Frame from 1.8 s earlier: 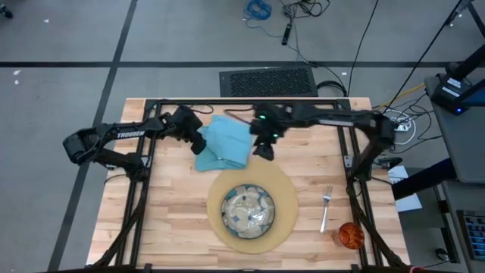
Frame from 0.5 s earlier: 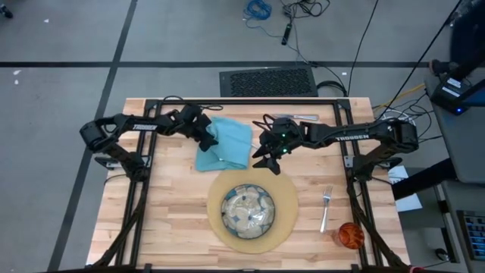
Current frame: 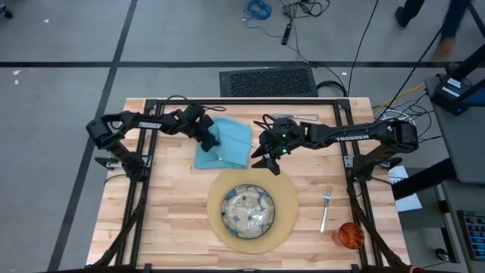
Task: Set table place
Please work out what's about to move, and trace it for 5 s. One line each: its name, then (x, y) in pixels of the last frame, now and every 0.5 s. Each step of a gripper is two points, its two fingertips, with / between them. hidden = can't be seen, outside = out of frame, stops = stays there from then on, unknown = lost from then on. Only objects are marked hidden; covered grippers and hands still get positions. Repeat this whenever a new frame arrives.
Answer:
robot's left gripper: (218, 141)/(220, 144) (220, 146)/(220, 146) (209, 149)/(209, 149) (210, 147)/(212, 153) (199, 134)/(204, 141) (198, 131)/(203, 137) (194, 131)/(199, 138) (200, 131)/(204, 139) (202, 132)/(203, 135) (204, 122)/(204, 122) (204, 122)/(204, 123)
robot's right gripper: (252, 167)/(251, 158) (252, 167)/(252, 158) (251, 165)/(251, 157) (253, 167)/(253, 159) (237, 167)/(236, 159) (228, 168)/(227, 160) (229, 173)/(227, 166) stops

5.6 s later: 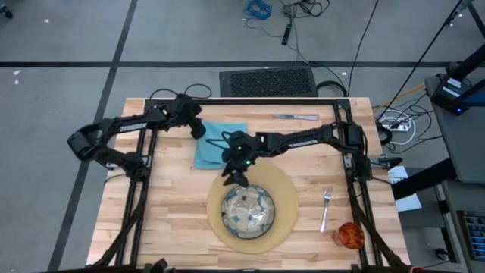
robot's left gripper: (198, 114)/(202, 118) (194, 116)/(197, 121) (197, 124)/(200, 129) (200, 130)/(202, 135) (201, 138)/(203, 144) (197, 152)/(198, 158) (194, 149)/(196, 155) (196, 145)/(198, 153) (190, 143)/(192, 151) (192, 141)/(198, 147) (195, 147)/(200, 148)
robot's right gripper: (223, 184)/(222, 176) (219, 174)/(220, 165) (219, 166)/(220, 156) (223, 159)/(224, 150) (219, 149)/(221, 142) (222, 142)/(222, 142) (224, 149)/(224, 146) (230, 167)/(230, 159) (247, 157)/(248, 150) (270, 149)/(272, 143) (271, 148)/(273, 141)

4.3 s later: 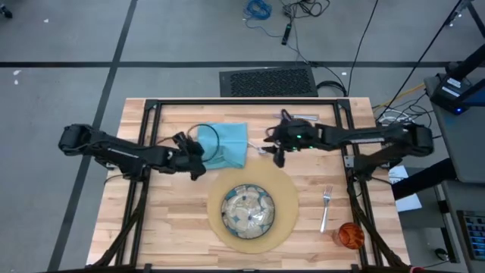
robot's left gripper: (198, 143)/(203, 151) (194, 141)/(200, 145) (195, 157)/(199, 156) (200, 154)/(204, 152) (210, 152)/(214, 151) (224, 149)/(225, 149) (221, 156)/(221, 156) (203, 155)/(203, 155) (209, 146)/(209, 146) (214, 131)/(214, 131) (214, 148)/(214, 148)
robot's right gripper: (262, 148)/(264, 141) (272, 149)/(274, 142) (271, 148)/(273, 141) (270, 146)/(271, 139) (270, 147)/(271, 140) (270, 151)/(271, 144) (271, 151)/(272, 146) (270, 154)/(271, 150) (263, 163)/(264, 159) (260, 164)/(260, 160) (260, 165)/(260, 161)

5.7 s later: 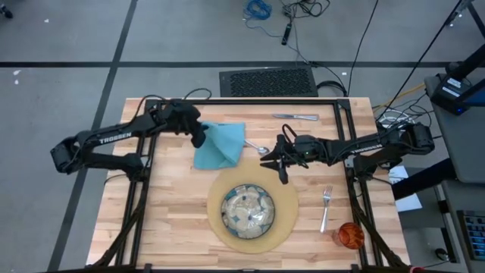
robot's left gripper: (208, 127)/(208, 127) (213, 121)/(213, 121) (212, 124)/(212, 124) (211, 129)/(211, 129) (209, 143)/(209, 143) (206, 142)/(206, 142) (205, 149)/(205, 149) (208, 148)/(208, 148) (208, 148)/(208, 148) (209, 150)/(209, 150) (206, 156)/(206, 156)
robot's right gripper: (260, 164)/(260, 160) (260, 163)/(260, 159) (259, 164)/(260, 160) (257, 168)/(257, 164) (257, 169)/(258, 165) (255, 171)/(255, 167) (246, 174)/(247, 169) (234, 172)/(235, 165) (230, 168)/(232, 161) (233, 160)/(235, 153) (237, 160)/(237, 160)

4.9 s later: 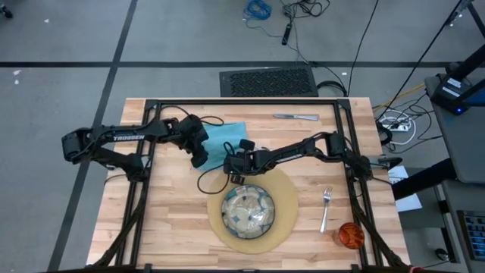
light blue cloth napkin: (222, 146) (223, 148) (225, 150) (227, 152) stops
robot's left gripper: (208, 154)/(208, 154) (204, 157)/(204, 157) (207, 157)/(207, 157) (212, 160)/(212, 160) (209, 161)/(210, 163) (207, 163)/(210, 171) (205, 159)/(208, 170) (207, 137)/(213, 148) (200, 132)/(206, 139) (208, 132)/(214, 138) (210, 133)/(215, 140)
robot's right gripper: (236, 159)/(236, 159) (239, 162)/(239, 162) (241, 159)/(241, 159) (244, 162)/(244, 162) (243, 169)/(243, 167) (242, 169)/(245, 161) (250, 164)/(253, 155) (250, 147)/(254, 139) (259, 133)/(263, 127) (258, 134)/(261, 127) (256, 135)/(259, 128)

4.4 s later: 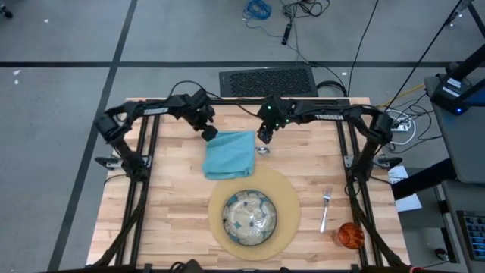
light blue cloth napkin: (229, 155) (229, 155) (229, 155) (229, 154) (229, 153) (225, 150) (223, 149) stops
robot's left gripper: (208, 130)/(214, 137) (209, 133)/(214, 140) (213, 141)/(216, 147) (209, 147)/(210, 150) (212, 142)/(212, 142) (204, 137)/(204, 137) (209, 139)/(209, 139) (213, 139)/(213, 139) (207, 141)/(207, 141) (208, 145)/(208, 145) (211, 142)/(211, 142)
robot's right gripper: (258, 132)/(261, 126) (256, 135)/(259, 129) (256, 134)/(260, 128) (256, 133)/(259, 126) (258, 132)/(262, 126) (247, 127)/(250, 121) (244, 121)/(247, 116) (245, 123)/(247, 117) (237, 119)/(240, 113) (239, 121)/(239, 117) (237, 118)/(236, 115)

